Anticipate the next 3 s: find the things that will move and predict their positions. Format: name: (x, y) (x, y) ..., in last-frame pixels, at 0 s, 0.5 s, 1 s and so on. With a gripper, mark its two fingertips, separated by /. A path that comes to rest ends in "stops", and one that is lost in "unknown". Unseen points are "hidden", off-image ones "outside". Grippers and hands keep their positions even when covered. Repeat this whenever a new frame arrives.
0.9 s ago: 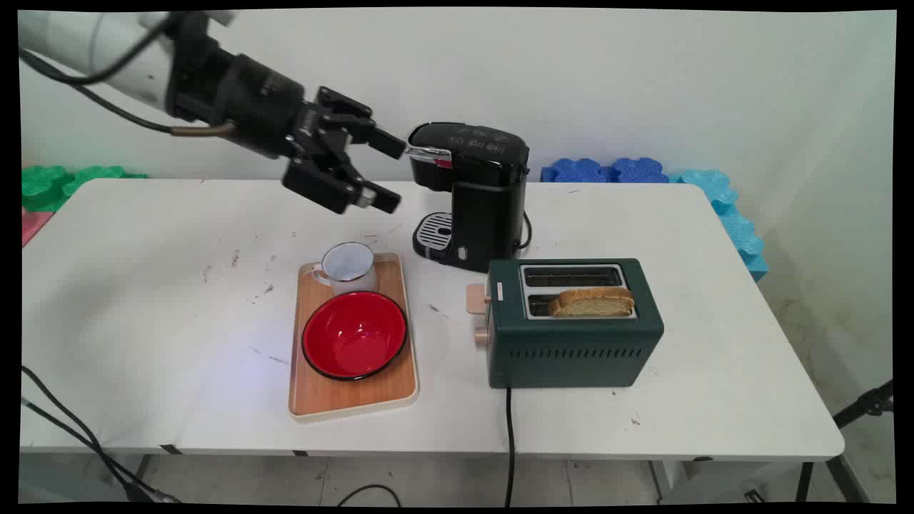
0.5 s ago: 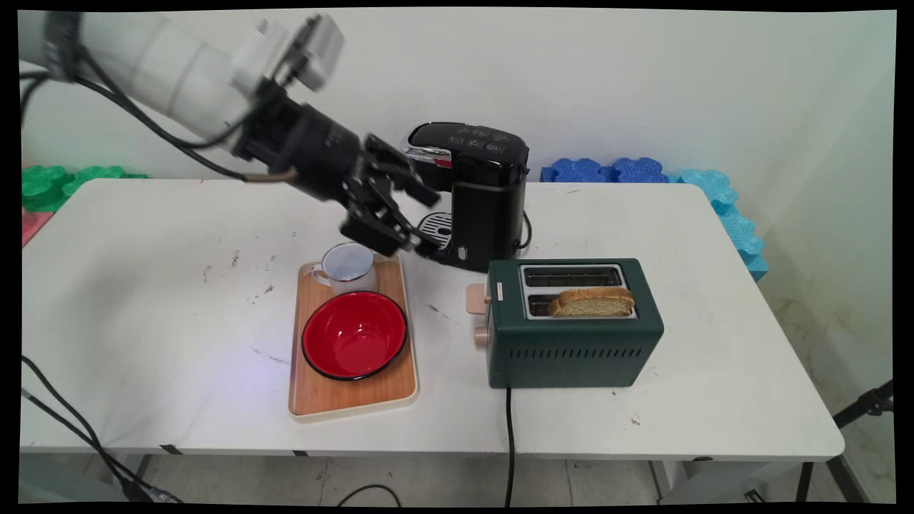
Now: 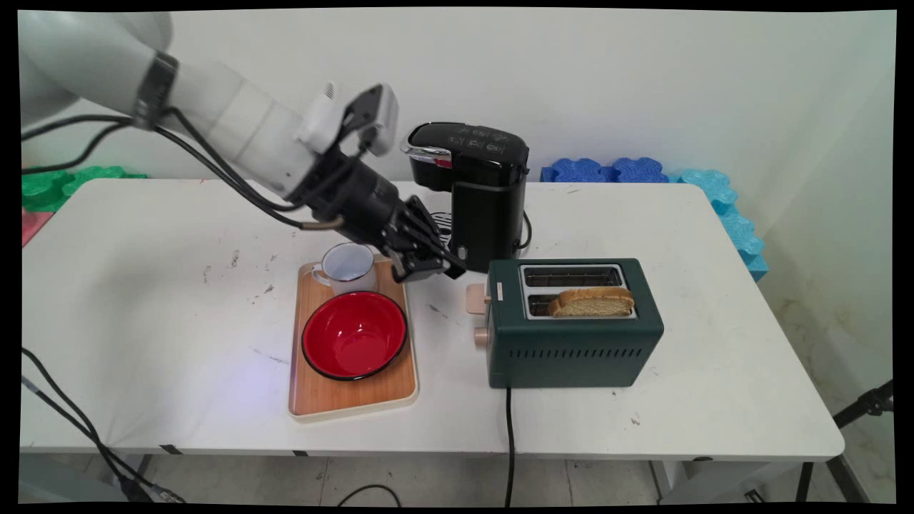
black robot gripper: (464, 266)/(458, 274) (477, 291)/(472, 298) (481, 303)/(475, 310) stops

